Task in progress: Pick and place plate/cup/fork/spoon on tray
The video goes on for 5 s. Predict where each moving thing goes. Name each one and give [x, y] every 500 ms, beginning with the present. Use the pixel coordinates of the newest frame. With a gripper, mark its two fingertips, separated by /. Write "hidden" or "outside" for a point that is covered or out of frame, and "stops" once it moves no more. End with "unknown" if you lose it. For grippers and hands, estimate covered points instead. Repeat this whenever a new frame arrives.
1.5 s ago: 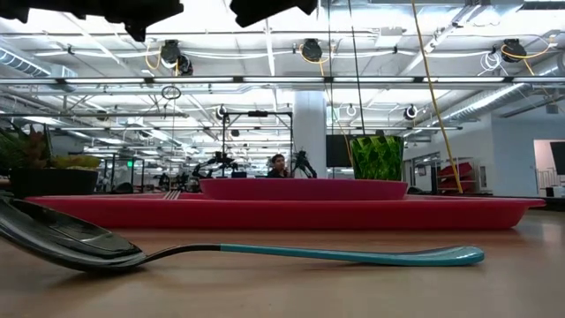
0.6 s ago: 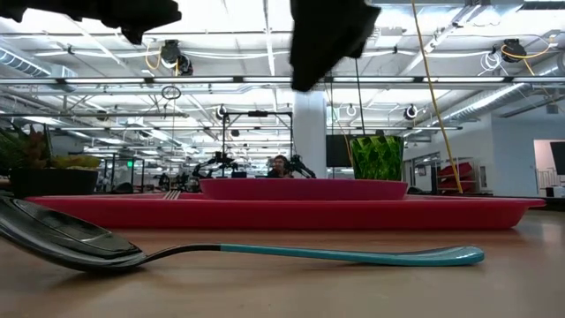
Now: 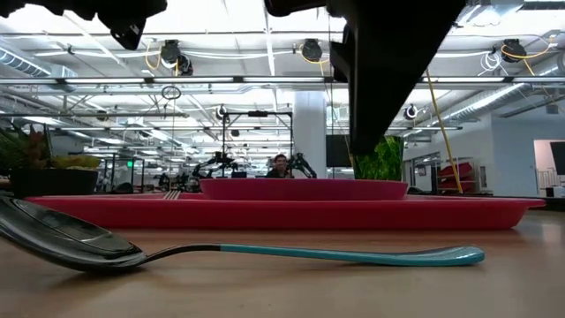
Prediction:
robot's left gripper: [167, 2]/outside outside outside [243, 88]/[234, 56] [218, 169]/[209, 149] [234, 170]/[228, 151] [228, 149]/[223, 132] [233, 170]/[227, 160] [187, 244]/[166, 242] [229, 217]/[221, 210] [261, 207]/[259, 194]
robot's right gripper: [360, 129]/[358, 139] [347, 25]/[352, 29] [389, 27]/[395, 35] [399, 28]/[402, 37] [395, 16]/[398, 26] stops

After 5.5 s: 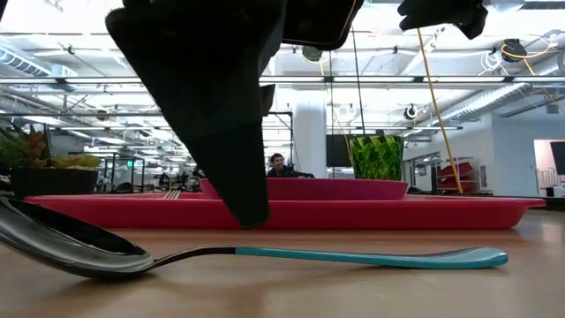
metal spoon with teal handle: [242, 249] [242, 249] [242, 249] [250, 251] [252, 249] [242, 240] [207, 216] [167, 177] [163, 139] [169, 102] [166, 82]
robot's left gripper: [271, 207]/[274, 199] [268, 207]/[272, 200] [277, 236]/[283, 236] [266, 255]/[269, 260] [252, 264]/[251, 265] [241, 259]/[240, 259] [193, 228]/[192, 228] [166, 173]/[165, 173] [171, 132]/[169, 131] [184, 82]/[182, 82] [149, 91]/[147, 91]
robot's right gripper: [397, 12]/[398, 24] [396, 12]/[398, 24] [397, 12]/[398, 24] [398, 16]/[400, 27] [398, 16]/[400, 27] [399, 13]/[401, 24] [401, 12]/[402, 22] [401, 6]/[401, 17] [400, 4]/[401, 16] outside/[395, 8] outside/[393, 11]

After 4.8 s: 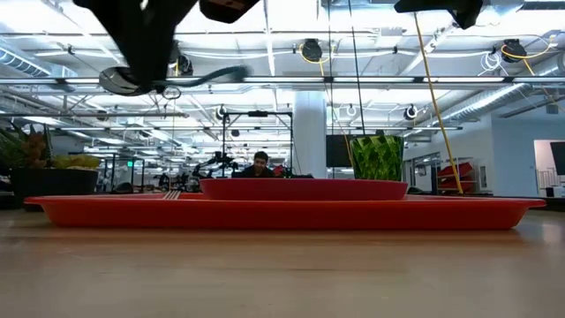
metal spoon with teal handle: [172, 80] [157, 84] [139, 100] [145, 119] [163, 135] [157, 151] [160, 164] [165, 178] [172, 189] [177, 191] [180, 192]
robot's left gripper: [166, 85]/[163, 85] [148, 89]/[146, 89] [127, 119]/[124, 119] [164, 128]/[163, 129] [166, 135]/[165, 135] [157, 152]/[156, 152] [159, 172]/[158, 172] [163, 172]/[162, 172] [174, 191]/[173, 191] [178, 192]/[177, 192] [174, 205]/[173, 205]
robot's right gripper: outside/[395, 7] [388, 0]/[391, 12] [382, 4]/[386, 14] [374, 10]/[379, 19] [378, 2]/[382, 10] stops

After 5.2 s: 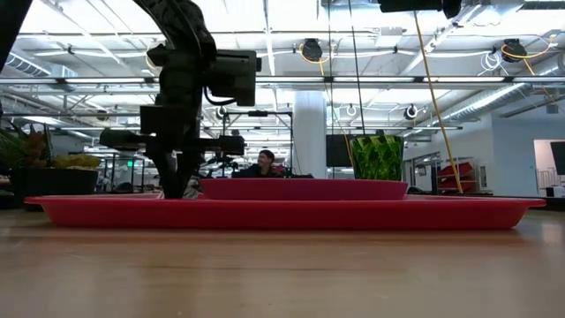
robot's left gripper: [174, 207]/[173, 207] [178, 207]/[177, 207] [183, 207]/[182, 207] [183, 207]/[176, 207] [186, 203]/[178, 203] [199, 151]/[192, 152] [184, 103]/[178, 106] [239, 64]/[239, 64] [196, 97]/[199, 98] [170, 142]/[172, 143] [166, 165]/[169, 167]
robot's right gripper: [378, 2]/[381, 9] [378, 2]/[381, 9] [378, 2]/[381, 9] [378, 1]/[381, 8] outside/[380, 7] outside/[380, 7] outside/[376, 8] outside outside outside outside

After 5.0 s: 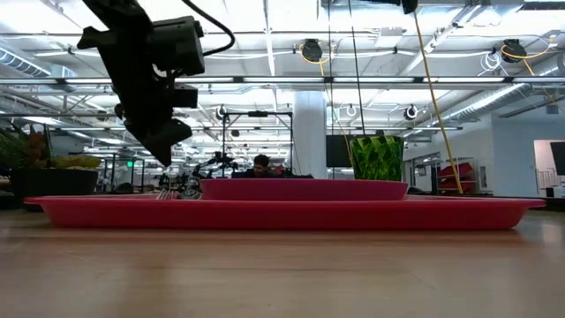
robot's left gripper: [166, 165]/[169, 167] [187, 162]/[190, 164] [238, 87]/[239, 85] [219, 71]/[220, 68] [183, 116]/[185, 113] [141, 148]/[145, 147] [153, 179]/[156, 179] [161, 176]/[164, 177] [158, 183]/[160, 184] [158, 195]/[161, 197] [164, 192]/[167, 193]
robot's right gripper: outside outside/[344, 4] outside [289, 22]/[292, 25] [289, 72]/[292, 72] [296, 44]/[298, 45] [319, 13]/[322, 15] outside/[336, 1] outside stops

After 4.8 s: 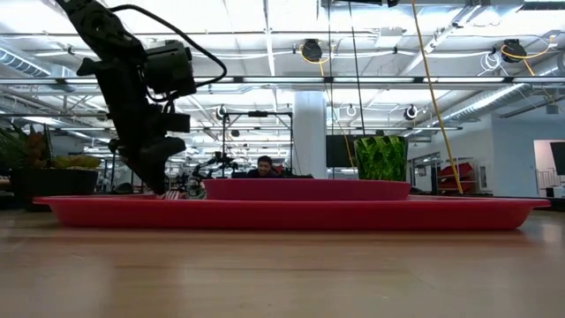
robot's left gripper: [160, 195]/[163, 196] [165, 189]/[168, 190] [163, 189]/[165, 190] [167, 188]/[170, 189] [165, 192]/[168, 194] [170, 193]/[173, 194] [172, 193]/[175, 194] [172, 193]/[174, 194] [176, 192]/[179, 193] [198, 167]/[200, 168] [197, 170]/[199, 170]

